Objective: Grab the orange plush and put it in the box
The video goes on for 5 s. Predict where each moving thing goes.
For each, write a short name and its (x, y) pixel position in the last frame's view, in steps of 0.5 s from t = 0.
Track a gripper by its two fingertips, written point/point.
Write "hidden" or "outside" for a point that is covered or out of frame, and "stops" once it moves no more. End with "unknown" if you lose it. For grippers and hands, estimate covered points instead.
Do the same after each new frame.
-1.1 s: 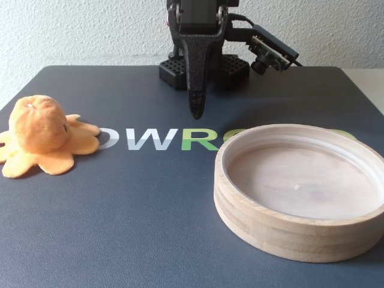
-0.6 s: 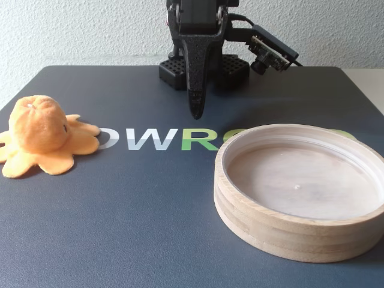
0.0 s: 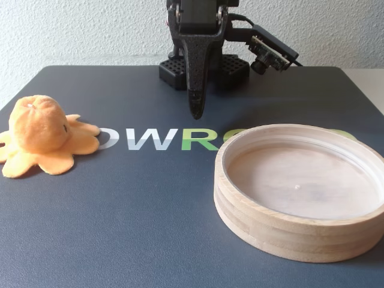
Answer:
orange octopus plush: (46, 136) (46, 136) (46, 136) (46, 136) (48, 136) (56, 134) (64, 132) (140, 80) (256, 29) (258, 38) (282, 97)
black robot gripper: (197, 119)/(197, 115) (196, 119)/(197, 115) (192, 107)/(193, 103) (140, 92)/(156, 87) (46, 110)/(90, 102) (45, 123)/(84, 113) (43, 136)/(78, 124) (129, 85)/(147, 73) (255, 37)/(253, 30) (259, 50)/(256, 41) (292, 86)/(282, 74)

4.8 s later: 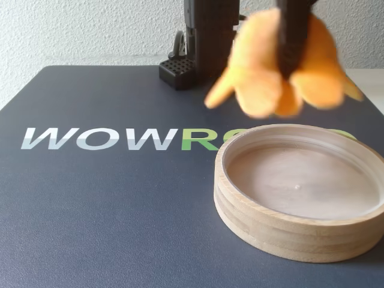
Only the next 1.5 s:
orange octopus plush: (283, 65) (279, 161) (278, 180) (278, 181)
black robot gripper: (286, 79)/(281, 68) (303, 101)/(286, 84) outside (138, 82)/(145, 81)

